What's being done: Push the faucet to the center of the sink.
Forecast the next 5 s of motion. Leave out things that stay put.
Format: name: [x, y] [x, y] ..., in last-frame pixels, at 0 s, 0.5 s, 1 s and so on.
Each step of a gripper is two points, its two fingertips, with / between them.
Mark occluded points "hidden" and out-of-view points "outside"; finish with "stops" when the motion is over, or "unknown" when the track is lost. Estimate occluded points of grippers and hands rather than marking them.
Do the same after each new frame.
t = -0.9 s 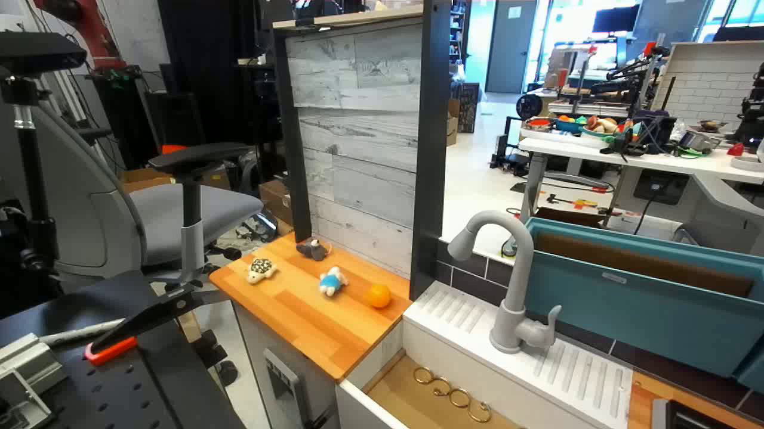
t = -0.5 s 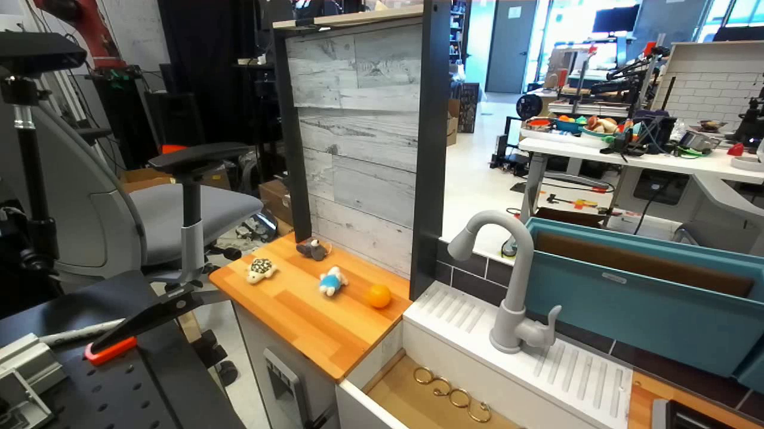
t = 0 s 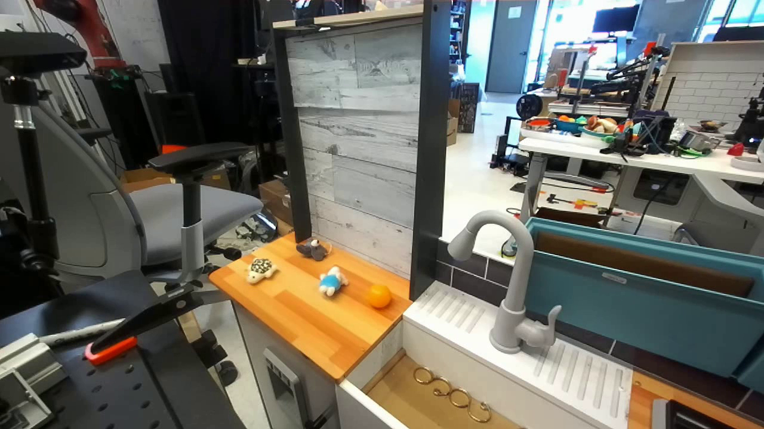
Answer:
gripper: outside outside outside [261, 181]/[260, 162] [385, 245]/[359, 225] [447, 265]/[417, 241] [466, 264]/[433, 241] [480, 259]/[442, 239] [491, 253]/[449, 234] [494, 253]/[453, 233] [508, 255]/[466, 234]

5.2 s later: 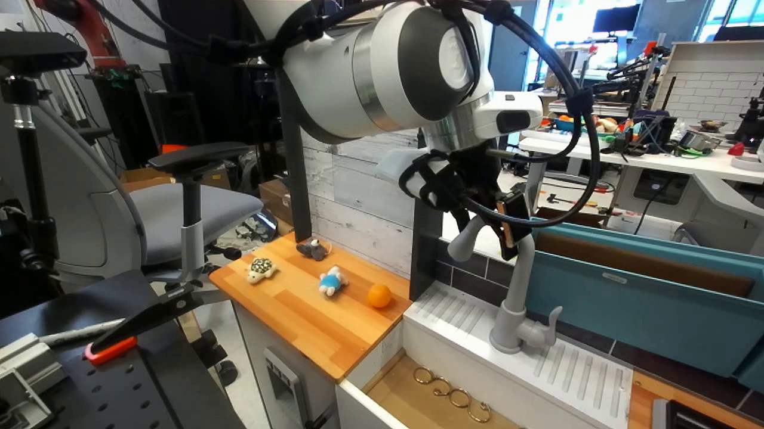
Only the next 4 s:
gray toy faucet: [505, 281] [504, 282] [503, 284] [501, 288] [506, 291] [511, 294] stops
gripper: [509, 257]/[468, 234] [507, 262]/[467, 238] [502, 265]/[462, 241] [487, 292]/[449, 266] [497, 342]/[454, 306] [515, 356]/[469, 315] [556, 370]/[500, 317] [500, 341]/[434, 293] [465, 319]/[401, 278]

